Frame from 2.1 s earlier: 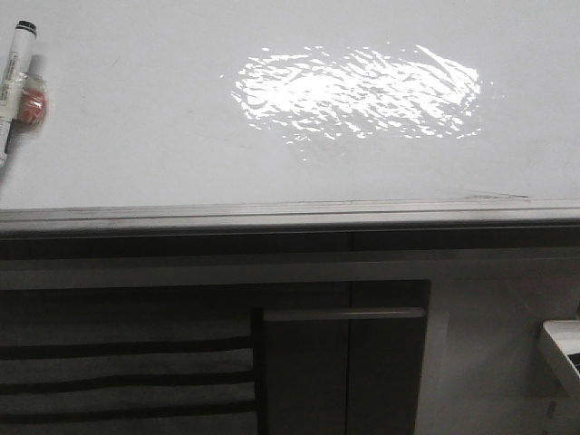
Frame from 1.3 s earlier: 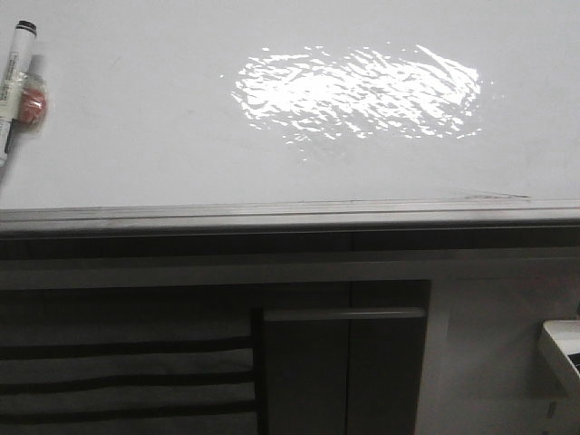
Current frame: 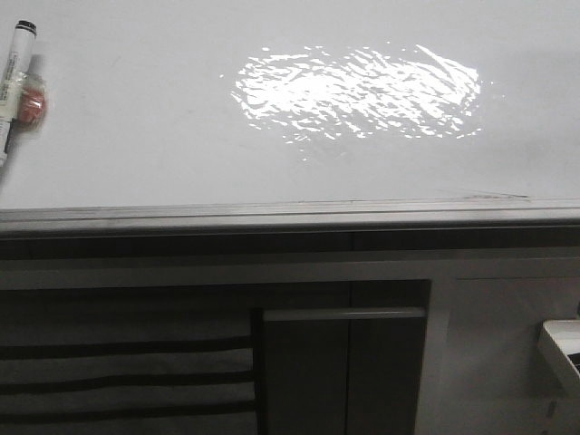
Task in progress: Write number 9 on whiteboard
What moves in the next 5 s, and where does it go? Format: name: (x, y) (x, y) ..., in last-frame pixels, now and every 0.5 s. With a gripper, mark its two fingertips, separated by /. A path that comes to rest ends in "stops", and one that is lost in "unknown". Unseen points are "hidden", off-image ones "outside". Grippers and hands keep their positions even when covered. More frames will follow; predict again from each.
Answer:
white marker with taped red magnet: (14, 97) (14, 97) (14, 97) (14, 97) (14, 97) (17, 98) (28, 102) (63, 94) (102, 83) (135, 75) (138, 73)
left gripper: outside outside outside outside outside (23, 134)/(1, 123) (31, 148)/(8, 129) (40, 149)/(25, 115) (50, 147)/(44, 96) (59, 146)/(63, 81) (68, 145)/(73, 77)

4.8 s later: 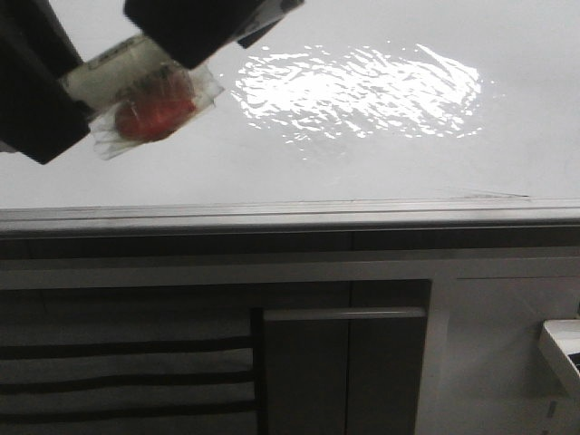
white marker with taped red magnet: (138, 76) (138, 69) (188, 63) (392, 41) (458, 47) (432, 73) (422, 73) (418, 179) (428, 63) (431, 64) (379, 50)
left gripper: (65, 148)/(71, 80) (72, 141)/(75, 73) (58, 121)/(94, 73) outside outside outside outside outside (14, 31)/(25, 0) (266, 132)/(253, 72) (319, 148)/(298, 83)
right gripper: (163, 47)/(243, 40) (172, 76)/(186, 38) (219, 69)/(222, 29) (420, 39)/(413, 15) (484, 45)/(472, 27) (458, 74)/(443, 56) (448, 76)/(430, 59) (442, 185)/(424, 165) (473, 71)/(466, 22) (478, 73)/(466, 23) outside

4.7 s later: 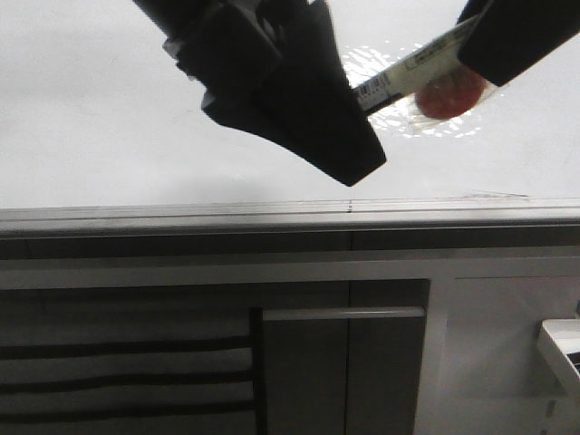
white marker with taped red magnet: (432, 64) (344, 40) (256, 16) (103, 12) (0, 43) hidden hidden hidden (2, 93) stops
left gripper: (367, 172)/(344, 101) (287, 132)/(266, 71) (206, 93)/(188, 40) (96, 72)/(78, 24) outside outside outside outside outside outside outside

